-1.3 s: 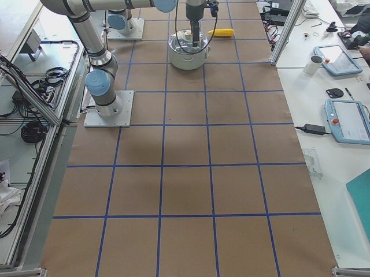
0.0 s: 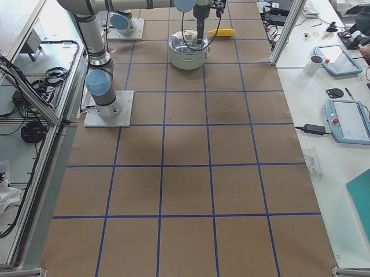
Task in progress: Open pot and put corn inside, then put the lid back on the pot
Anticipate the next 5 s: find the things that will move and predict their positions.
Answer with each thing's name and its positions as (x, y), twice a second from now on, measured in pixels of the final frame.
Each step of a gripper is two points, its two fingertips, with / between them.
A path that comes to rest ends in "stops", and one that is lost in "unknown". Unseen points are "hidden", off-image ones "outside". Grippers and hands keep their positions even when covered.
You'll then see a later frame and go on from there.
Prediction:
yellow corn cob: (221, 32) (221, 32) (221, 32) (221, 30) (218, 21) (215, 13) (212, 6) (207, 3) (203, 4) (198, 8) (192, 15)
robot's left gripper: (220, 6)/(220, 13) (220, 21)/(221, 28) (217, 28)/(219, 35) (217, 29)/(218, 33) (218, 22)/(218, 25) (213, 12)/(214, 15) (207, 7)/(208, 9) (202, 3)/(203, 5) (195, 5)/(195, 8) (194, 7)/(194, 9) (191, 13)/(191, 15)
robot's right gripper: (199, 33)/(199, 44) (197, 27)/(196, 36) (191, 31)/(190, 39) (188, 33)/(187, 41) (187, 34)/(187, 40) (188, 33)/(187, 39) (189, 33)/(189, 39) (189, 34)/(189, 39) (190, 33)/(189, 38) (191, 28)/(190, 33) (196, 31)/(196, 37)

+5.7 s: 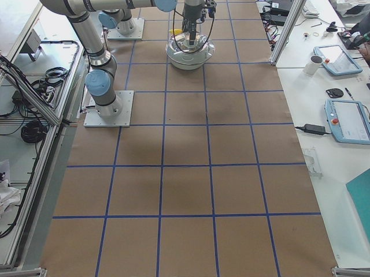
glass pot lid: (190, 49) (190, 49) (190, 49) (191, 47) (194, 38) (193, 36) (190, 38) stops
yellow corn cob: (182, 32) (184, 39) (186, 46) (188, 50) stops
robot's left gripper: (181, 33)/(182, 36) (184, 42)/(184, 45) (188, 38)/(189, 45) (185, 17)/(186, 24) outside outside outside outside outside stops
robot's right gripper: (192, 38)/(192, 44) (191, 38)/(192, 44) (191, 38)/(191, 44) (191, 38)/(192, 44) (198, 30)/(198, 35) (196, 25)/(194, 30) (191, 30)/(189, 35) stops

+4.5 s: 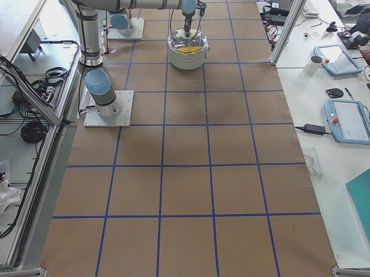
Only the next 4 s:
robot's right gripper: (189, 32)/(188, 37) (189, 32)/(188, 37) (189, 32)/(188, 37) (189, 33)/(188, 37) (189, 33)/(188, 37) (189, 32)/(188, 38) (190, 28)/(189, 36) (197, 23)/(197, 33) (198, 32)/(199, 43)

